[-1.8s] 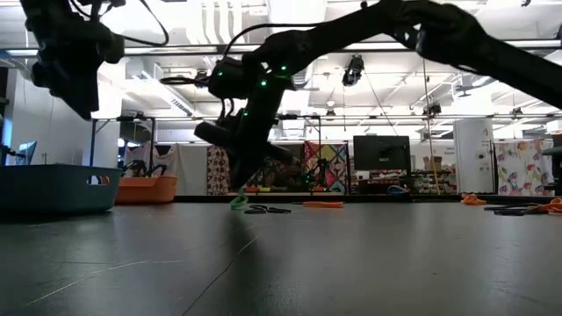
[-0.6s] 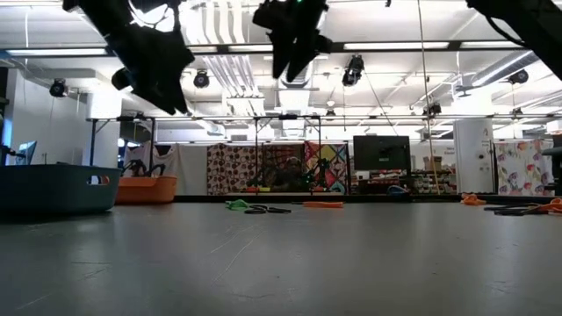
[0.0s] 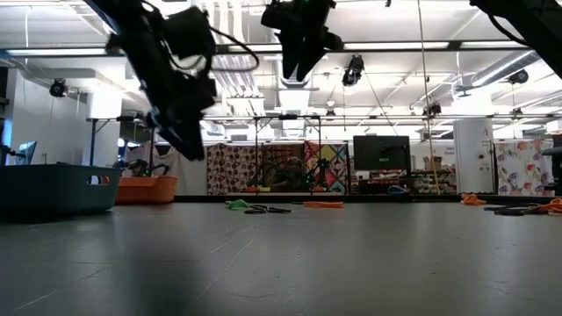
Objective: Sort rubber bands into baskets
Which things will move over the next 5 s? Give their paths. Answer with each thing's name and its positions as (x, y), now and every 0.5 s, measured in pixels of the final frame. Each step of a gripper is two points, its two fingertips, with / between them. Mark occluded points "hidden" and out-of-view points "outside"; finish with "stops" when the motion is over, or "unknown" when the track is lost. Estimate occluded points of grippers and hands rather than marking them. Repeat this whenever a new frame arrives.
green rubber band: (238, 205) (238, 205) (238, 205) (239, 205) (161, 175) (89, 159) hidden hidden hidden hidden hidden
left gripper: (191, 161)/(203, 160) (237, 176)/(245, 172) (236, 192)/(242, 189) (234, 207)/(240, 205) (162, 165)/(166, 163) (91, 154)/(95, 153) (119, 144)/(125, 137) (172, 131)/(180, 117) (226, 129)/(236, 111) (239, 173)/(252, 160) (248, 204)/(261, 197)
right gripper: (287, 80)/(299, 83) (310, 73)/(322, 75) (319, 46)/(331, 49) (328, 19)/(341, 23) (329, 37)/(339, 35) (308, 79)/(314, 83) (335, 91)/(347, 98) (376, 93)/(395, 101) (433, 124)/(465, 127) (467, 163)/(501, 163) (494, 194)/(529, 193)

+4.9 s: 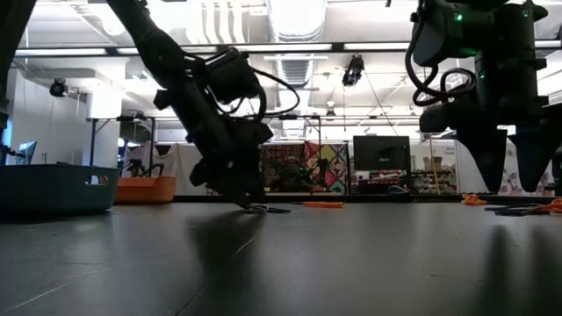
black rubber band: (267, 210) (255, 191) (243, 173) (144, 109) hidden hidden hidden hidden hidden hidden hidden
black rubber band: (515, 211) (515, 211) (515, 211) (515, 211) (495, 207) (371, 196) (247, 202) (231, 212) (227, 216) (220, 218) (220, 218)
left gripper: (249, 208)/(264, 200) (240, 188)/(250, 183) (231, 168)/(236, 166) (146, 104)/(152, 102) outside outside outside outside outside outside (27, 120)/(58, 128)
right gripper: (494, 194)/(530, 192) (491, 195)/(526, 194) (487, 197)/(523, 196) (482, 217)/(506, 217) (459, 198)/(467, 198) (320, 165)/(325, 165) (186, 170)/(193, 172) (174, 195)/(187, 196) (186, 157)/(206, 159) (212, 75)/(236, 81) (270, 44)/(289, 51)

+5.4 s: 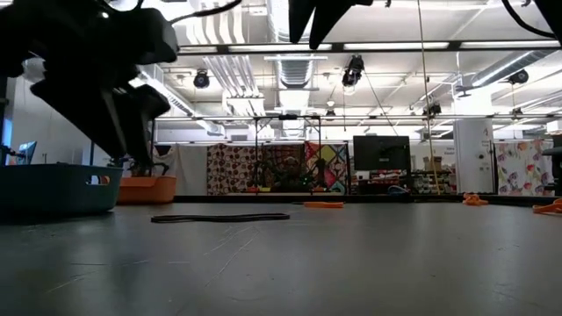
black rubber band: (220, 218) (220, 218) (221, 218) (222, 218) (223, 218) (191, 213) hidden hidden hidden hidden hidden
left gripper: (122, 162)/(148, 170) (168, 184)/(186, 188) (206, 205)/(217, 204) (208, 223)/(220, 215) (212, 221)/(219, 217) (179, 208)/(186, 206) outside outside outside outside outside
right gripper: (293, 44)/(313, 50) (308, 20)/(322, 24) (321, 0)/(330, 4) outside outside outside outside (327, 21)/(339, 20) (329, 31)/(341, 29) stops

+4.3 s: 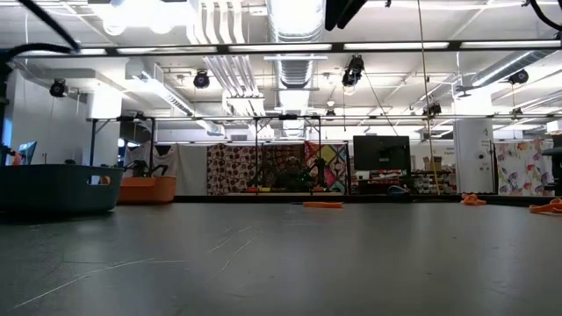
left gripper: outside outside outside outside outside outside (141, 56)/(140, 23) (142, 57)/(141, 24) (119, 60)/(122, 45) (103, 68)/(109, 64) (103, 68)/(110, 64)
right gripper: (329, 31)/(341, 29) (331, 29)/(342, 28) (332, 28)/(344, 28) (331, 41)/(343, 41) (325, 77)/(337, 77) (319, 112)/(331, 112) (316, 134)/(328, 134) (316, 134)/(328, 135) (318, 165)/(329, 166) (323, 196)/(335, 196) (325, 203)/(337, 203)

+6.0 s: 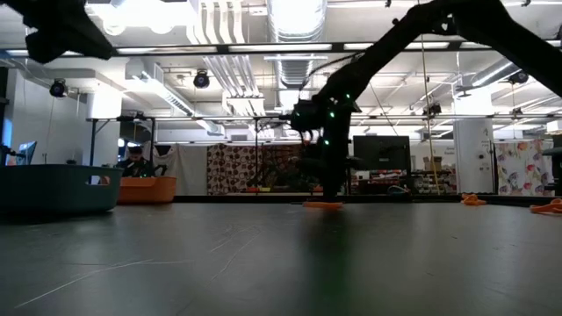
black rubber band: (313, 203) (313, 203) (313, 203) (313, 203) (313, 203) (309, 197) (243, 209) (177, 220) (164, 222) stops
left gripper: (107, 60)/(114, 50) (127, 68)/(130, 57) (145, 59)/(148, 47) (157, 67)/(161, 55) (162, 74)/(165, 61) (163, 75)/(168, 64) (131, 84)/(151, 69) (99, 94)/(133, 74) (100, 110)/(138, 104) (138, 159)/(154, 158) (160, 191)/(168, 189)
right gripper: (328, 202)/(332, 202) (259, 181)/(263, 182) (306, 169)/(318, 169) (314, 203)/(332, 203) (323, 203)/(328, 203) (304, 189)/(308, 189) (249, 196)/(256, 199) (194, 203)/(204, 209) (209, 145)/(225, 158) (231, 39)/(245, 56) outside

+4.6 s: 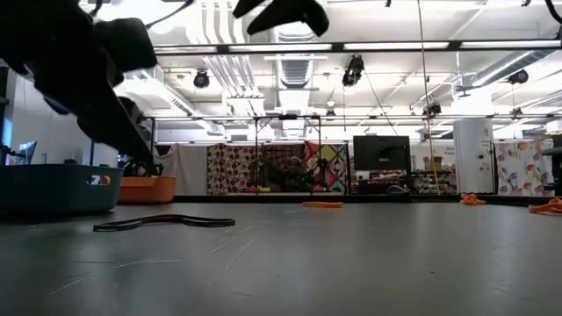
black rubber band: (164, 222) (165, 223) (166, 223) (151, 205) (112, 131) hidden hidden hidden hidden hidden hidden
left gripper: (148, 170)/(157, 169) (163, 197)/(171, 194) (178, 223)/(185, 218) (152, 194)/(159, 191) (139, 119)/(145, 117) outside outside outside outside outside (55, 90)/(66, 90)
right gripper: (234, 17)/(249, 33) outside outside outside outside (319, 7)/(325, 16) (319, 8)/(327, 19) (304, 23)/(313, 33) (297, 94)/(310, 99) (306, 178)/(324, 181) (315, 209)/(335, 208)

